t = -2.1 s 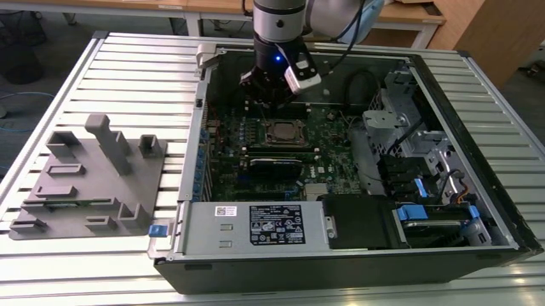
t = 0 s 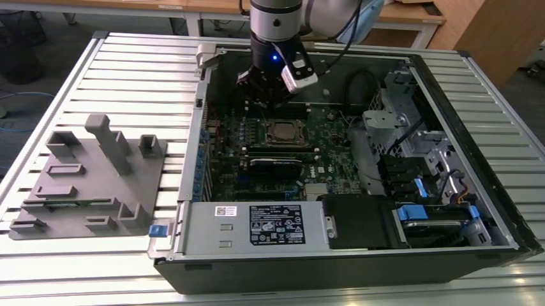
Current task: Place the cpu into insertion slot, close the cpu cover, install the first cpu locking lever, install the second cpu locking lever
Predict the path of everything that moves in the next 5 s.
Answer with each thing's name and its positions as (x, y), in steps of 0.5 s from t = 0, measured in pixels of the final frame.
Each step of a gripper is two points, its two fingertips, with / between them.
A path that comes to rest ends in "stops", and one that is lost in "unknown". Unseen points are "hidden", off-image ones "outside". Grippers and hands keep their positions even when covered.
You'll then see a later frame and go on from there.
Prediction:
gripper: (272, 122)/(271, 122) (269, 122)/(269, 122) (265, 122)/(265, 122) (261, 122)/(261, 122) (258, 122)/(258, 122) (257, 122)/(257, 122) stops

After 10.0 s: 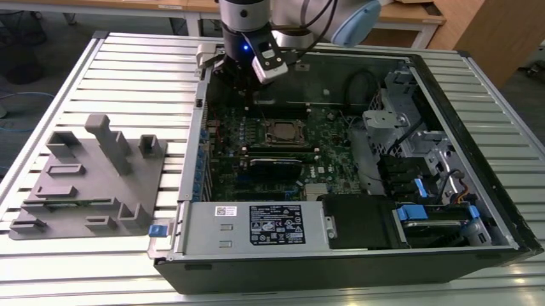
metal cpu locking lever: (260, 111) (260, 111) (260, 111) (261, 110) (266, 110) (271, 110) (276, 111) stops
gripper: (252, 110)/(251, 110) (252, 109)/(251, 109) (252, 109)/(252, 109) (256, 109)/(256, 109) (262, 109)/(262, 109) (267, 109)/(267, 109) (270, 110)/(270, 110) (270, 110)/(270, 110) (272, 110)/(271, 110) (275, 110)/(275, 110) (276, 110)/(276, 110)

